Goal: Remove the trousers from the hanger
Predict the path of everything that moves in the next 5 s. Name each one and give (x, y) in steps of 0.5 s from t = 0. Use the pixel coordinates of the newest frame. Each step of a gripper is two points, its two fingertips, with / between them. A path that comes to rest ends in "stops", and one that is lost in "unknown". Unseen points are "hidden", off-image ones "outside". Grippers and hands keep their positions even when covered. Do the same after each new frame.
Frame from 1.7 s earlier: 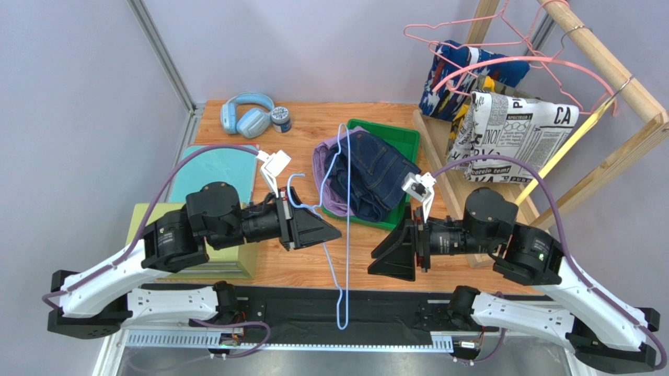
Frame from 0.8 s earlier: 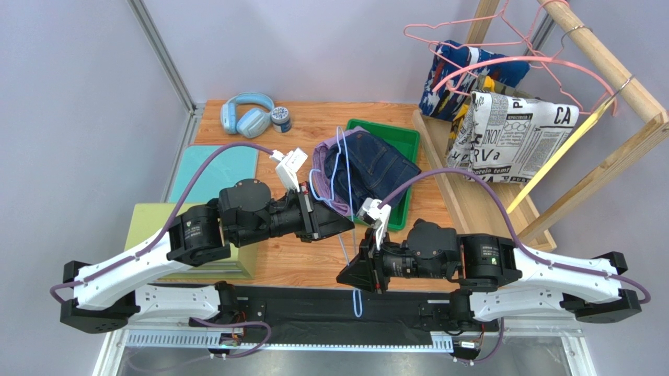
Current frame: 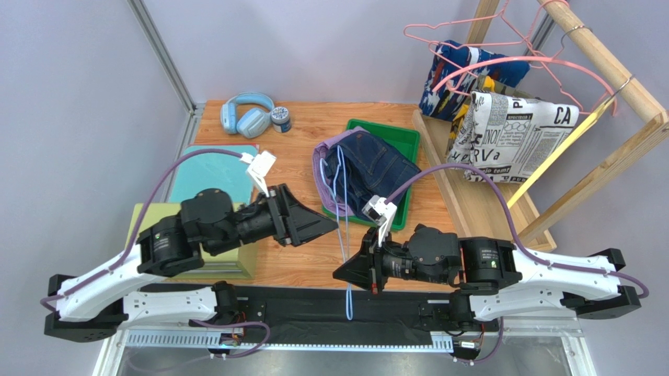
light blue wire hanger: (344, 228) (384, 190) (422, 140) (476, 109) (521, 95) (549, 103) (551, 113) (564, 135) (574, 146) stops
yellow hanger: (565, 151) (565, 151) (565, 151) (565, 151) (564, 151) (563, 150) (567, 155) (573, 164) (579, 167) (581, 166) (573, 163)
left gripper: (337, 221)/(337, 228) (273, 222)/(276, 230) (260, 229)/(261, 236) (251, 234)/(251, 241) (255, 234)/(256, 241) (259, 235)/(260, 242) (263, 236)/(265, 244) (264, 238)/(266, 245) stops
right gripper: (333, 274)/(333, 277) (351, 224)/(351, 227) (367, 158)/(368, 161) (408, 120)/(407, 123) (455, 99)/(453, 102) (481, 94)/(479, 97) (492, 107)/(490, 110) (506, 134)/(504, 142) (514, 161)/(510, 189) (518, 165)/(514, 196) (503, 126)/(501, 157)

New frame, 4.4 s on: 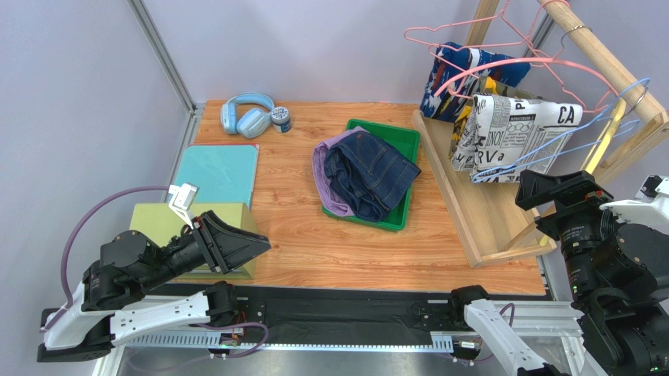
thick curved pink hanger: (533, 84) (533, 81) (533, 81) (533, 81) (533, 81) (533, 81) (531, 73) (513, 63) (474, 78) (437, 118) (378, 187)
newspaper-print trousers: (512, 138) (509, 137) (509, 137) (509, 137) (509, 137) (510, 136) (508, 132) (492, 127) (463, 136) (439, 168) (374, 192)
left gripper: (269, 239)/(271, 247) (269, 239)/(271, 247) (271, 240)/(273, 248) (276, 240)/(279, 248) (276, 241)/(280, 249) (273, 242)/(276, 249) (272, 242)/(275, 250) (272, 243)/(275, 250) (274, 243)/(278, 251) (281, 242)/(284, 250) (307, 233)/(309, 245)
right gripper: (522, 172)/(516, 204) (503, 132)/(502, 163) (503, 99)/(499, 128) (511, 102)/(501, 131) (481, 74)/(476, 90) (473, 63)/(471, 72) (476, 53)/(474, 59) (467, 41)/(466, 46) (426, 67)/(425, 71) (396, 125)/(395, 128) (363, 219)/(363, 222)

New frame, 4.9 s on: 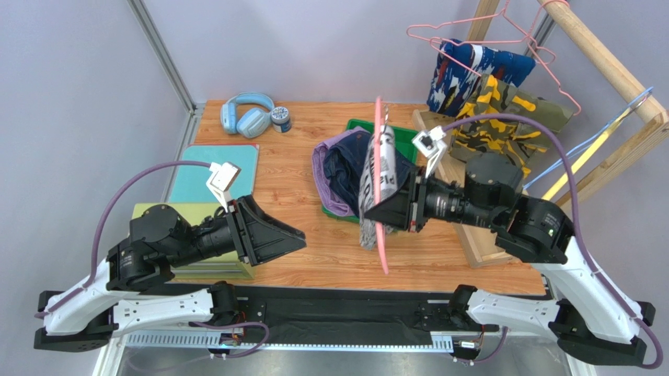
thick curved pink hanger: (380, 183) (353, 225) (346, 227) (333, 234) (304, 227) (269, 236) (253, 236) (253, 236) (254, 234) (243, 231) (227, 223)
newspaper-print trousers: (377, 188) (347, 224) (345, 218) (337, 217) (305, 222) (282, 224) (267, 225) (269, 226) (272, 221) (265, 217) (270, 243)
left gripper: (304, 234)/(306, 245) (333, 228)/(334, 237) (344, 229)/(344, 236) (356, 232)/(356, 235) (335, 236)/(335, 239) (294, 232)/(294, 235) (272, 227)/(272, 230) (272, 227)/(272, 230) (273, 224)/(273, 227) (260, 225)/(260, 228) (254, 221)/(254, 224)
right gripper: (365, 213)/(365, 216) (349, 269)/(349, 272) (346, 276)/(346, 279) (334, 286)/(334, 290) (350, 250)/(341, 272) (334, 246)/(323, 284) (314, 235)/(301, 281) (302, 223)/(293, 280) (293, 214)/(286, 269) (290, 218)/(285, 250) (296, 222)/(291, 240)

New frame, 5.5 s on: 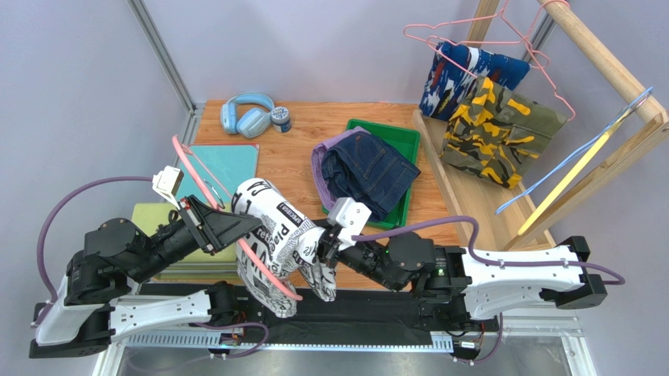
thick curved pink hanger: (230, 221) (234, 222) (232, 228) (233, 229) (236, 227) (233, 226) (238, 227) (249, 225) (270, 227) (275, 234) (291, 232)
newspaper-print trousers: (282, 243) (292, 219) (387, 152) (409, 144) (384, 171) (357, 175) stops
left gripper: (261, 220)/(261, 223) (265, 222)/(265, 225) (268, 234)/(268, 237) (270, 237)/(270, 240) (273, 238)/(273, 241) (270, 238)/(270, 241) (273, 239)/(273, 242) (285, 239)/(285, 242) (303, 240)/(303, 243) (303, 240)/(303, 243) (291, 237)/(293, 244)
right gripper: (310, 222)/(306, 236) (339, 196)/(335, 208) (406, 132)/(402, 143) (422, 112)/(418, 121) (367, 133)/(364, 141) (332, 151)/(338, 160) (347, 172)/(360, 200) (352, 230)/(373, 247) (314, 274)/(314, 301) (291, 306)/(290, 311) (293, 298)/(293, 302)

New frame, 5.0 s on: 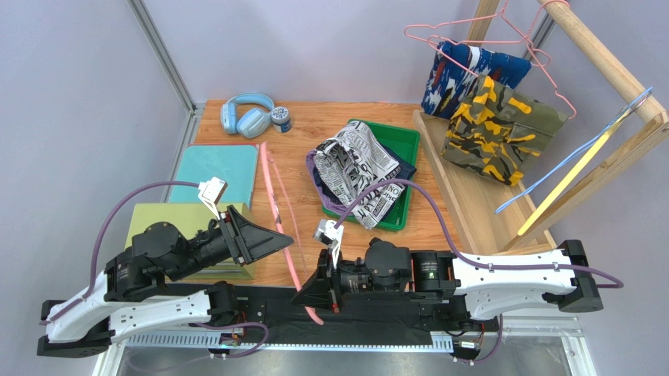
light blue wire hanger: (576, 149) (576, 149) (576, 149) (576, 149) (576, 149) (567, 141) (561, 130) (561, 131) (566, 141) stops
thick curved pink hanger: (289, 234) (358, 180) (435, 134) (488, 117) (523, 101) (540, 96) (545, 107) (544, 120) stops
yellow hanger: (577, 168) (577, 168) (577, 168) (577, 168) (577, 168) (568, 152) (567, 151) (572, 160) (576, 166) stops
left gripper: (292, 237)/(294, 243) (279, 243)/(281, 249) (281, 247)/(283, 253) (276, 250)/(278, 255) (280, 250)/(282, 256) (283, 251)/(285, 257) (285, 252)/(287, 257) (289, 253)/(291, 259) (295, 256)/(297, 261) (303, 255)/(304, 260) (309, 255)/(310, 260)
right gripper: (292, 301)/(292, 304) (324, 239)/(324, 242) (367, 160)/(367, 164) (413, 118)/(411, 122) (452, 93)/(450, 97) (474, 79)/(473, 83) (489, 87)/(488, 91) (494, 110)/(494, 118) (491, 135)/(491, 156) (470, 126)/(479, 161) (411, 63)/(418, 88)

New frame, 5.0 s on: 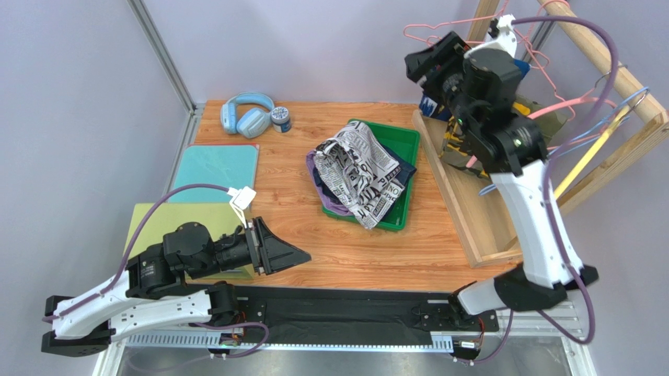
light blue wire hanger: (568, 142) (560, 128) (559, 127) (561, 126) (562, 125) (563, 126) (574, 138) (586, 148) (588, 147) stops
thick curved pink hanger: (545, 124) (546, 114) (546, 112) (550, 113) (553, 114) (554, 116) (560, 120) (567, 125) stops
green and yellow camouflage trousers: (499, 129) (499, 129) (499, 129) (501, 129) (507, 128) (526, 117) (503, 109) (482, 113) (501, 119) (464, 132) (443, 155)
pink wire hanger: (510, 69) (510, 69) (510, 69) (512, 68) (518, 66) (527, 58) (506, 55) (492, 58) (499, 62) (485, 70) (462, 102)
blue patterned trousers: (470, 80) (470, 80) (470, 80) (473, 80) (475, 80) (479, 83) (459, 90) (446, 98) (478, 93) (473, 80) (487, 88)
pink wire hanger: (481, 37) (481, 37) (481, 37) (482, 37) (483, 37) (488, 39) (485, 43) (485, 50) (491, 47) (482, 34) (489, 42)
yellow hanger: (577, 168) (565, 145) (565, 141) (567, 138) (569, 137) (572, 137) (581, 154) (588, 165) stops
left gripper: (309, 255)/(310, 260) (301, 256)/(302, 261) (305, 261)/(306, 266) (318, 265)/(319, 270) (322, 266)/(323, 271) (323, 266)/(324, 272) (318, 266)/(319, 272) (316, 266)/(317, 272) (314, 267)/(315, 272) (314, 268)/(315, 273) (326, 260)/(328, 265)
right gripper: (406, 57)/(412, 80) (420, 13)/(413, 29) (438, 17)/(430, 33) (464, 19)/(455, 37) (470, 27)/(464, 40) (471, 38)/(468, 44) (481, 40)/(478, 46) (487, 45)/(482, 49) (494, 44)/(490, 48) (481, 56)/(477, 60) (461, 106)/(459, 110)

